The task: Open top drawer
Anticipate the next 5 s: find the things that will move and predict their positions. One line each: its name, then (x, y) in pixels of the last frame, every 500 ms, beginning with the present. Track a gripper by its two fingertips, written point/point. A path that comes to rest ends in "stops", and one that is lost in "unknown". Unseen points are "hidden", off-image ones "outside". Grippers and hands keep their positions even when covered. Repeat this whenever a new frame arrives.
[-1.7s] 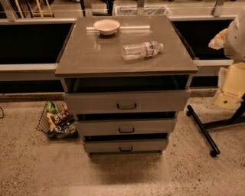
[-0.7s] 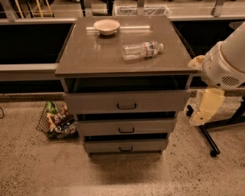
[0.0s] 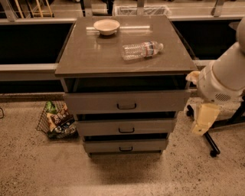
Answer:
grey drawer with black handle: (127, 94) (127, 94) (127, 94) (127, 94) (127, 94) (127, 94) (127, 94) (127, 95) (127, 97) (127, 100) (127, 103)
robot gripper with yellow fingers: (186, 78)/(194, 133) (179, 97)/(190, 145) (174, 100)/(187, 145) (170, 95)/(184, 139) (163, 88)/(180, 127) (160, 85)/(174, 123) (157, 86)/(167, 121) (155, 89)/(161, 118) (155, 93)/(159, 116) (156, 99)/(160, 116) (157, 105)/(160, 116)

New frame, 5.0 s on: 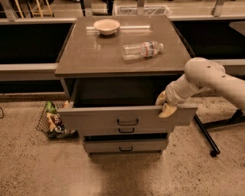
grey drawer with black handle: (127, 103) (127, 102) (127, 101) (127, 101) (127, 101) (127, 101) (127, 103) (128, 110) (129, 112) stops
robot gripper with yellow fingers: (157, 105)/(160, 116) (156, 98)/(162, 119) (156, 92)/(163, 122) (154, 89)/(165, 126) (152, 93)/(166, 130) (150, 98)/(164, 131) (150, 105)/(159, 130) (151, 116)/(156, 130) (151, 121)/(156, 134) (151, 125)/(156, 137) (150, 124)/(155, 137)

